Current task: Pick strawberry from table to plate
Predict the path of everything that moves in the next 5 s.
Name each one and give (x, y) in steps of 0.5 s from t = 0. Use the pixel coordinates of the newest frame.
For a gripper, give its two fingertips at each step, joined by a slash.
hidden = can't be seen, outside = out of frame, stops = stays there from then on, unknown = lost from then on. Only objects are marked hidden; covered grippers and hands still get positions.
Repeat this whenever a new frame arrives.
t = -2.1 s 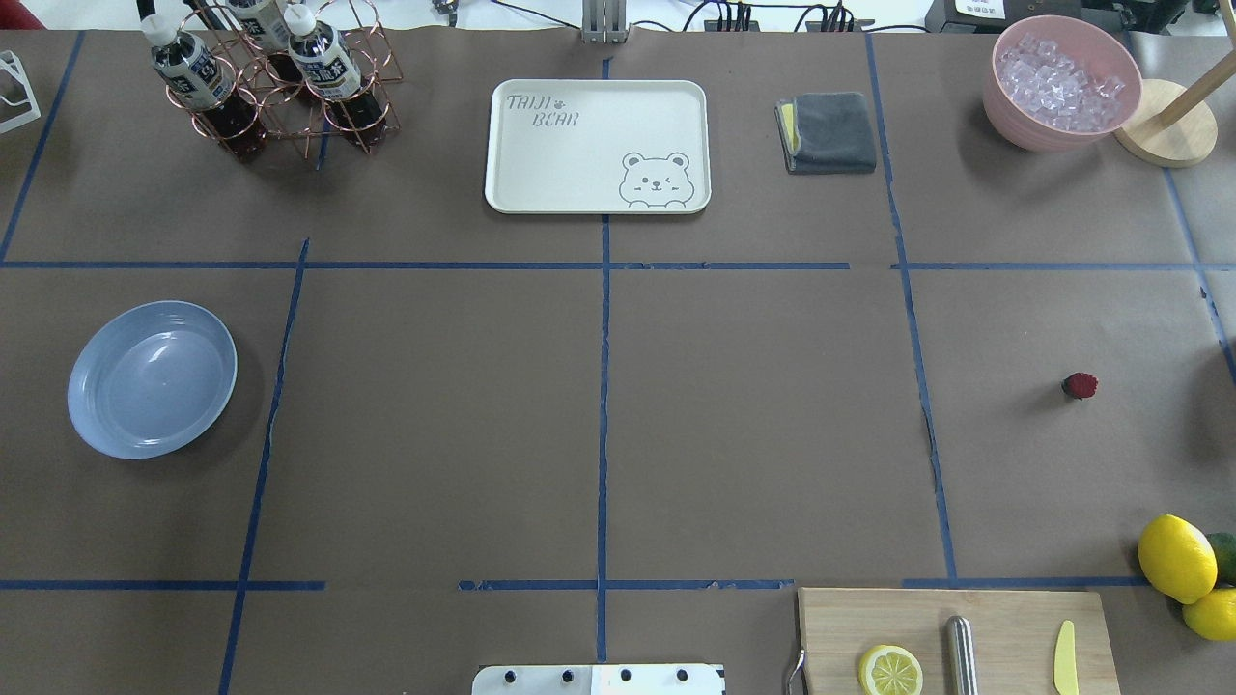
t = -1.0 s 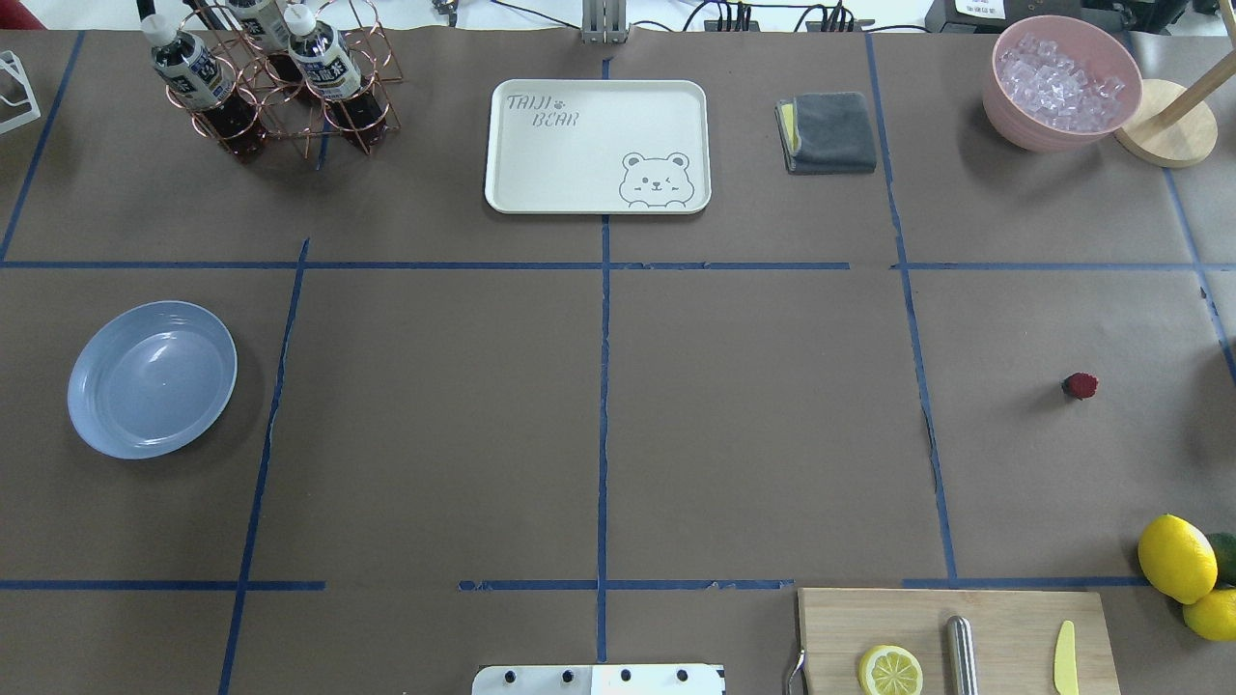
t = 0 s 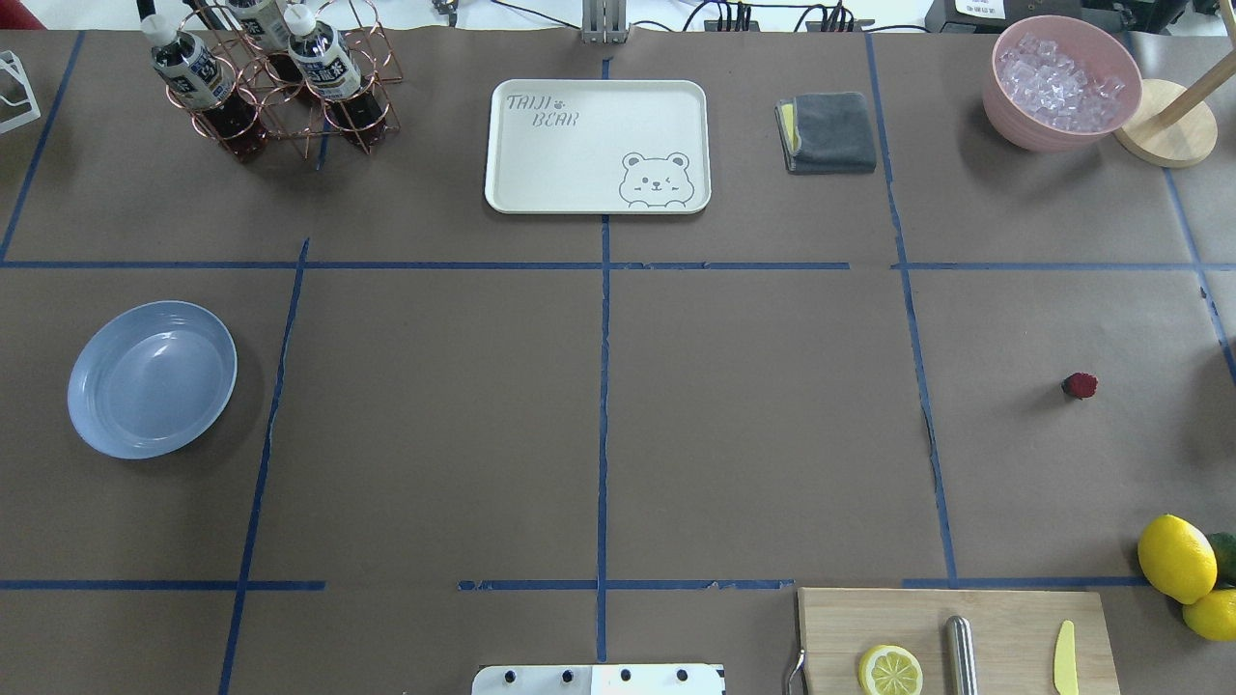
blue plate: (153, 378) (153, 378) (153, 378) (164, 377) (213, 349) (337, 333) (516, 342) (598, 353) (600, 367) (602, 381) (603, 384)
robot's left gripper: outside outside (60, 355)/(92, 361) (89, 372)/(107, 375) (129, 358)/(131, 359) (268, 293)/(270, 293) (478, 318)/(480, 318) (523, 365)/(526, 365) (522, 379)/(526, 379) (474, 339)/(526, 346) (251, 186)/(320, 217)
robot's right gripper: outside outside outside outside outside outside outside outside outside outside (1227, 253)/outside

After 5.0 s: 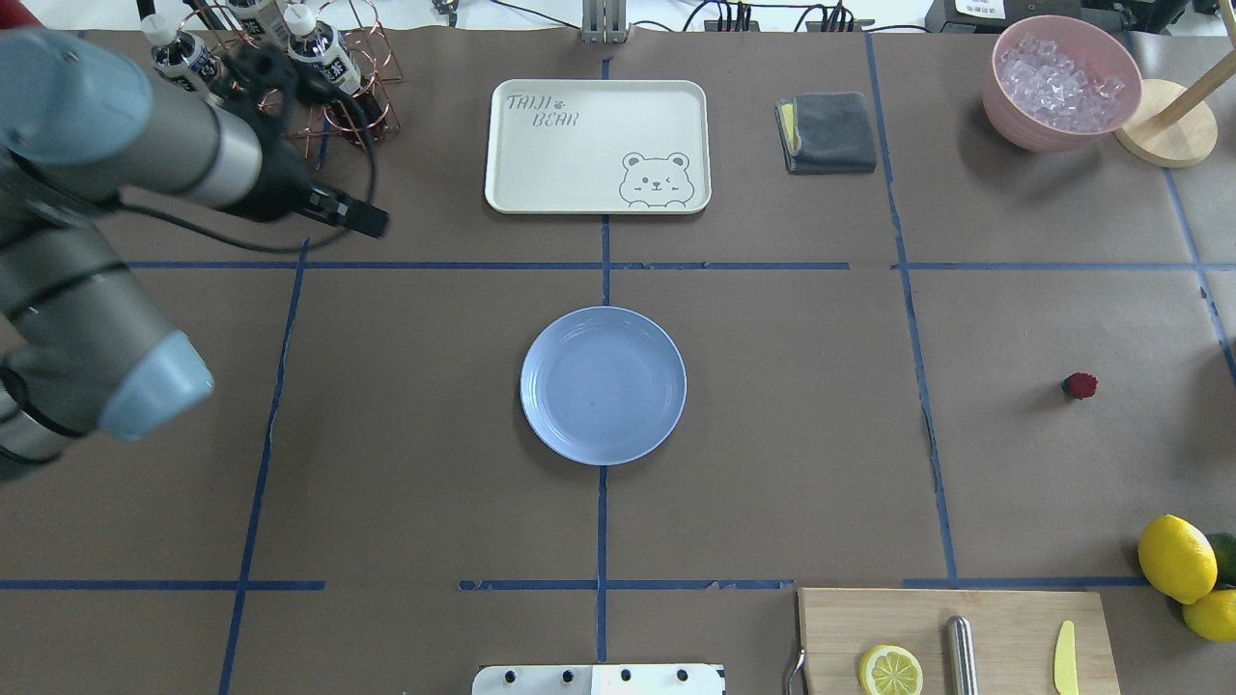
red strawberry: (1080, 386) (1080, 386) (1080, 386) (1080, 386) (1080, 386) (1080, 386) hidden hidden hidden (796, 319) hidden
robot's left gripper: (213, 172)/(283, 205) outside outside outside outside stops
robot's right gripper: (1221, 253)/outside (1170, 257)/(1232, 232) (1132, 323)/(1196, 302) (1098, 378)/(1163, 357) (1042, 369)/(1104, 348) (1046, 377)/(1102, 358) (1057, 385)/(1097, 372) (1054, 384)/(1082, 374) (931, 333)/(953, 327) (690, 320)/(716, 319) (593, 364)/(617, 364)

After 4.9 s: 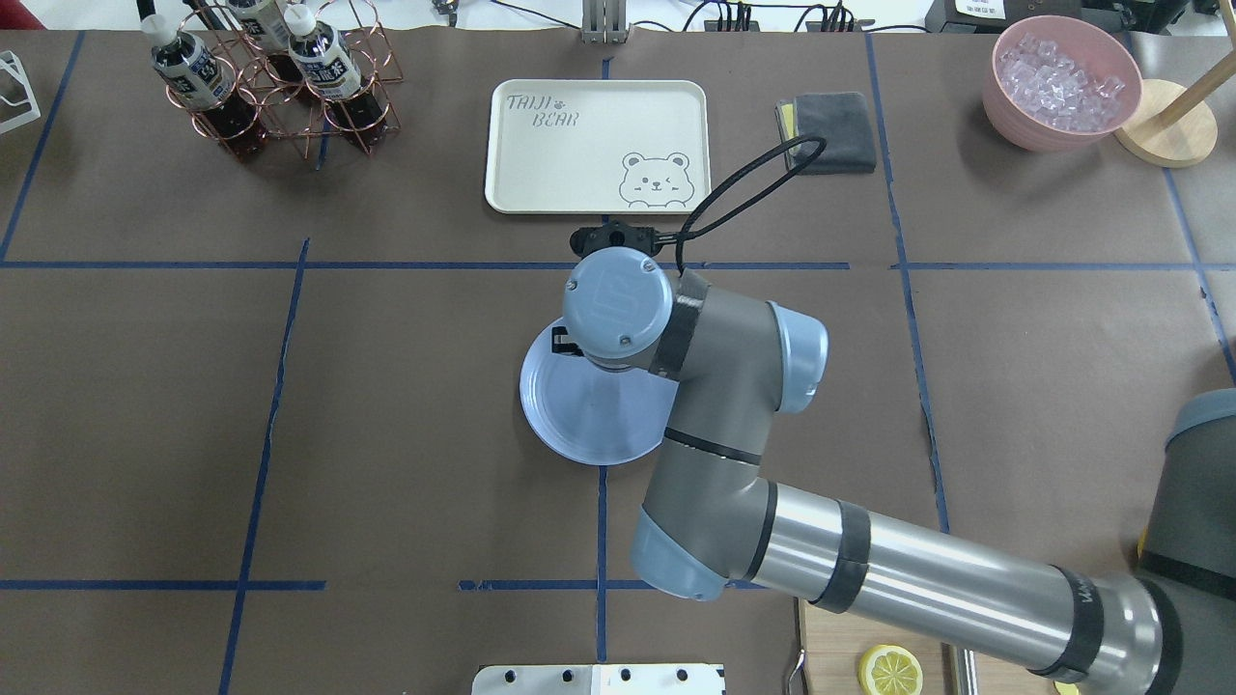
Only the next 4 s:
robot's right gripper: (601, 355)/(625, 355) (585, 375)/(608, 375) (564, 358)/(616, 357) (631, 273)/(710, 266) (923, 178)/(996, 153) (1231, 232)/outside outside outside outside

